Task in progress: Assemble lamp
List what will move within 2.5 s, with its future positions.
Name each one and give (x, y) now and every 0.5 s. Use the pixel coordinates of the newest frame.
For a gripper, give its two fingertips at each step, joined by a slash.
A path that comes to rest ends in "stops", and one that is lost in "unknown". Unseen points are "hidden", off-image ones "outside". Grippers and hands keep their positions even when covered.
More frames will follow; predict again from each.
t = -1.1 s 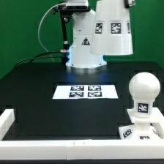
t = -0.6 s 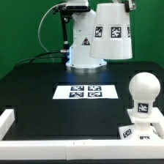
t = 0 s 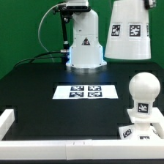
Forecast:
white lamp shade: (129, 30) (135, 50) (134, 61) (133, 70) (132, 85) (132, 98)
white light bulb: (144, 93) (143, 93) (136, 94) (134, 93) (133, 93) (133, 93)
white lamp base: (142, 129) (141, 129) (135, 129) (133, 129) (132, 129) (131, 129)
gripper: (145, 10)/(147, 9) (151, 27)/(153, 27) (151, 41)/(153, 41) (149, 51)/(151, 50) (147, 57)/(153, 57) (135, 57)/outside

